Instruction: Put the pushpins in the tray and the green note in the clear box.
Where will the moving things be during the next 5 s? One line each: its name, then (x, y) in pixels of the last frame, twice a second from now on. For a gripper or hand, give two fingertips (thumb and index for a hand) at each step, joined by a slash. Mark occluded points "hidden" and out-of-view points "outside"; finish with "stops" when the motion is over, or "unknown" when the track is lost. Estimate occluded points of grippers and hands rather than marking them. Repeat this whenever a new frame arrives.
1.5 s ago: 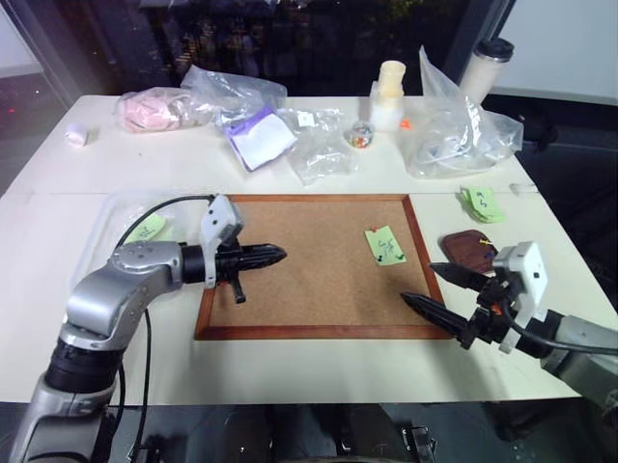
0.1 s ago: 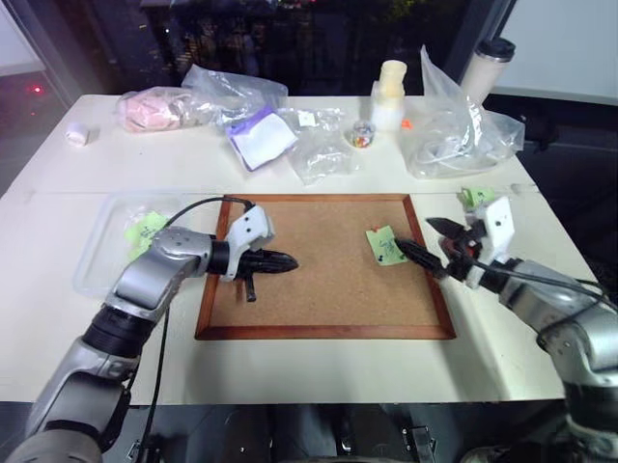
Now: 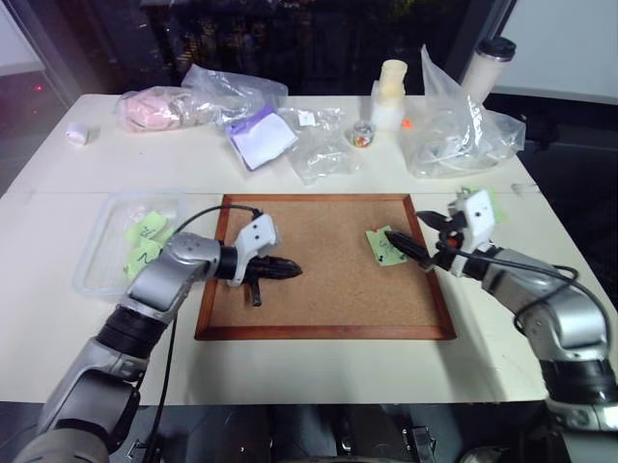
right gripper: (384, 231)/(415, 213) (380, 229)/(400, 217) (375, 227)/(385, 221) (380, 225)/(384, 222) (417, 231)/(420, 228) (454, 237)/(457, 235) (468, 241)/(479, 239) (455, 250)/(482, 245) (445, 251)/(485, 242) (380, 257)/(413, 238) (370, 258)/(400, 239)
human hand on the left: outside outside outside (571, 186)/(578, 193) outside outside outside outside (596, 206)/(601, 212) (579, 195)/(586, 209) outside

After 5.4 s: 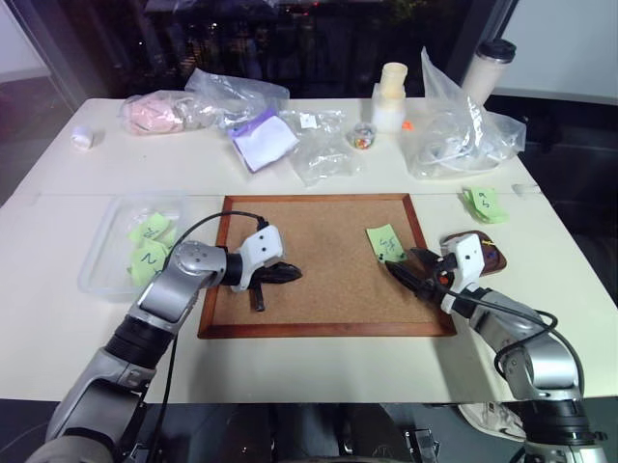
green pushpin: (400, 257) (401, 255) (426, 235) (463, 241) (471, 240) hidden (471, 238) (471, 238) (471, 238) hidden hidden
green pushpin: (380, 258) (380, 258) (380, 258) (380, 258) (380, 258) (380, 258) (379, 258) (377, 258) (382, 254) (395, 231) (400, 220)
green paper note: (386, 244) (384, 244) (383, 244) (383, 244) (383, 244) (383, 244) (383, 244) (380, 244) (372, 241) (390, 219) (392, 213)
left gripper: (302, 276)/(299, 272) (301, 277)/(298, 273) (300, 277)/(297, 273) (300, 277)/(297, 273) (300, 277)/(297, 273) (301, 277)/(298, 273) (300, 277)/(297, 273) (300, 278)/(297, 274) (299, 268)/(296, 263) (293, 216)/(287, 206) (308, 193)/(301, 175)
right gripper: (384, 261)/(410, 249) (397, 256)/(404, 251) (425, 235)/(427, 232) (462, 241)/(465, 238) (458, 231)/(484, 226) (379, 256)/(414, 238) (363, 262)/(388, 246) (373, 258)/(378, 254) (380, 254)/(383, 250) (393, 231)/(396, 228) (397, 220)/(400, 216)
human hand on the left: outside (603, 234)/(606, 252) (599, 230)/(605, 251) (593, 201)/(608, 219) (551, 164)/(555, 177) (522, 144)/(518, 151) (519, 142)/(514, 151) (518, 150)/(515, 163) (521, 165)/(524, 182) (527, 164)/(530, 182) (533, 162)/(537, 181)

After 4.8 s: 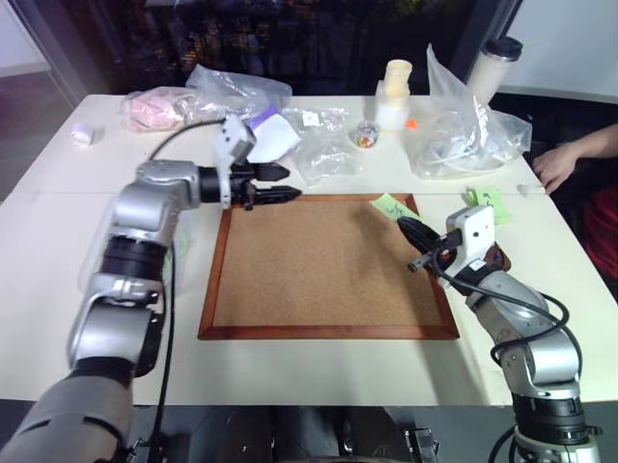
green pushpin: (400, 221) (400, 219) (400, 216) (410, 219) (457, 238) (486, 249) stops
green paper note: (395, 209) (388, 217) (382, 226) (378, 231) (378, 231) (378, 231) (378, 231) (378, 231) (379, 229) (381, 233) (376, 246)
left gripper: (302, 192)/(291, 174) (317, 194)/(318, 176) (331, 196)/(345, 178) (340, 203)/(356, 185) (351, 217)/(345, 191) (353, 230)/(334, 199) (340, 235)/(322, 203) (327, 242)/(312, 207) (320, 245)/(305, 209) (321, 243)/(305, 206) (326, 231)/(307, 203)
right gripper: (397, 221)/(400, 217) (397, 218)/(400, 215) (398, 216)/(400, 213) (407, 218)/(410, 215) (455, 237)/(459, 234) (477, 248)/(493, 244) (458, 243)/(491, 228) (398, 239)/(431, 218) (358, 233)/(379, 218) (362, 232)/(368, 229) (361, 232)/(364, 230)
human hand on the left: (531, 164)/(535, 183) (535, 160)/(539, 177) (539, 155)/(544, 170) (542, 155)/(547, 169) (535, 156)/(538, 172) (532, 159)/(534, 176) (520, 155)/(525, 173) (521, 155)/(526, 174) (524, 158)/(529, 178) (526, 165)/(532, 184) (536, 179)/(545, 202)

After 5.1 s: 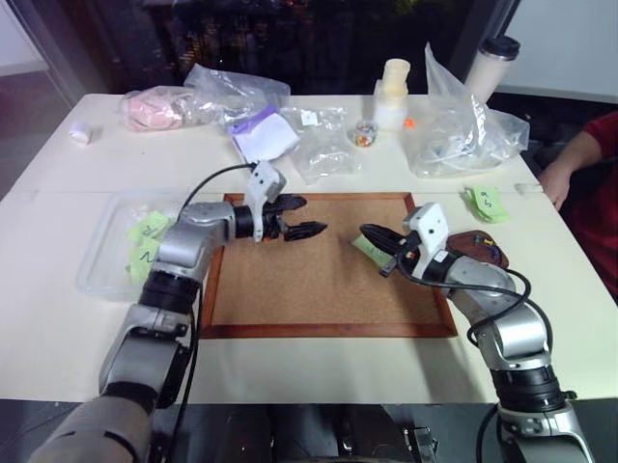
left gripper: (327, 226)/(307, 201) (329, 254)/(316, 223) (322, 272)/(313, 238) (320, 279)/(310, 244) (322, 280)/(312, 246) (323, 281)/(313, 247) (323, 281)/(315, 248) (324, 271)/(314, 238) (349, 256)/(343, 224) (373, 258)/(369, 228) (375, 257)/(371, 234)
right gripper: (360, 229)/(363, 226) (364, 260)/(386, 240) (361, 271)/(389, 243) (362, 263)/(379, 251) (367, 258)/(376, 253) (366, 256)/(383, 246) (364, 254)/(389, 240) (371, 252)/(375, 249) (371, 253)/(375, 251) (367, 262)/(372, 259) (364, 265)/(376, 260)
human hand on the left: (539, 183)/(550, 208) (533, 176)/(541, 198) (531, 175)/(537, 196) outside outside outside (544, 205)/(548, 216) (548, 209)/(553, 220) (549, 205)/(554, 218) stops

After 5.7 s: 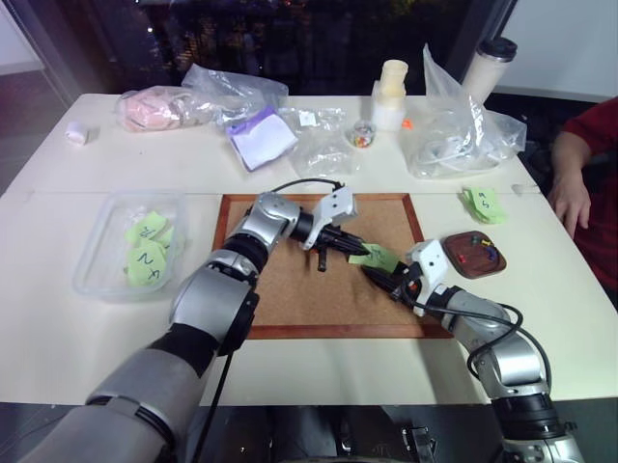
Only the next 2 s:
green paper note: (374, 258) (369, 255) (351, 170) (180, 201) (148, 233)
left gripper: (371, 254)/(366, 243) (364, 251)/(358, 240) (343, 168)/(338, 161) (173, 199)/(175, 195) (124, 229)/(135, 226)
right gripper: (361, 267)/(384, 258) (381, 275)/(395, 264) (394, 249)/(408, 238) (339, 242)/(348, 226) (333, 245)/(341, 229)
human hand on the left: (549, 203)/(557, 226) (551, 205)/(563, 234) (547, 203)/(559, 227) (545, 190)/(557, 208) (539, 187)/(560, 214)

